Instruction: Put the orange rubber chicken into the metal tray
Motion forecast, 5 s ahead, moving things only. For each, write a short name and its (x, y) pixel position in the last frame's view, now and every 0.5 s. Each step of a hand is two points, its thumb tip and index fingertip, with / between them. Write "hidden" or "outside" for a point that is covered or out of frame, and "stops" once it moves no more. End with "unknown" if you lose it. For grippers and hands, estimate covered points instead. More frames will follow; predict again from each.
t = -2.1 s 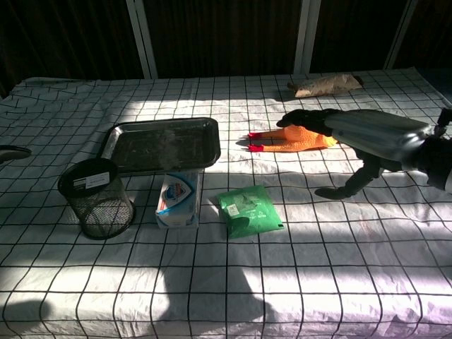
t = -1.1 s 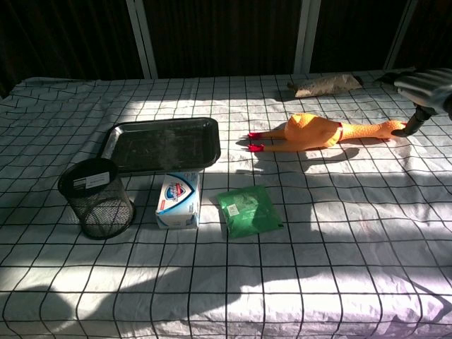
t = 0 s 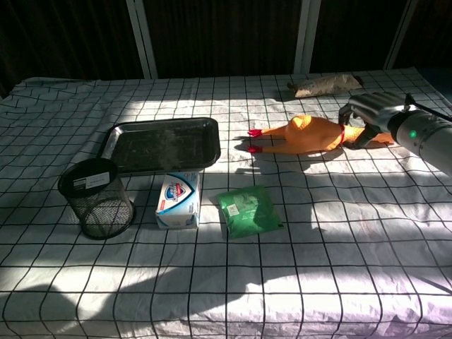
orange rubber chicken: (324, 135) (321, 130) (291, 122) (213, 114) (163, 116) (152, 115) (152, 109) (153, 99) (158, 100) (162, 100) (164, 96)
left robot hand: outside outside outside (36, 163)/(62, 69) (87, 154)/(103, 74) (112, 141)/(119, 71) (119, 126)/(118, 68) (118, 113)/(109, 70) (125, 122)/(122, 71) (129, 127)/(134, 65) (128, 121)/(131, 55)
right robot hand: (345, 144)/(342, 125) (341, 138)/(339, 119) (313, 126)/(309, 105) (240, 114)/(235, 92) (191, 116)/(187, 93) (180, 112)/(176, 88) (184, 103)/(181, 80) (190, 92)/(189, 69) (195, 89)/(194, 66) (197, 89)/(197, 65) (201, 89)/(200, 65)

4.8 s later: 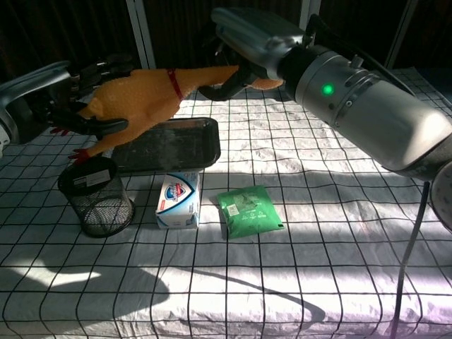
orange rubber chicken: (163, 98) (164, 93) (161, 88) (163, 92) (180, 81) (201, 79) (199, 107) (196, 137) (209, 130) stops
left robot hand: (127, 124)/(131, 59) (128, 116)/(129, 52) (126, 100)/(119, 57) (128, 107)/(120, 67) (106, 77)/(106, 33) outside outside outside outside outside outside
right robot hand: (199, 89)/(198, 65) (202, 89)/(201, 65) (204, 88)/(202, 63) (206, 88)/(204, 62) (220, 81)/(218, 55) (235, 84)/(236, 62) (230, 114)/(230, 94) (216, 150)/(204, 105) (238, 136)/(229, 73) (265, 118)/(247, 45) outside

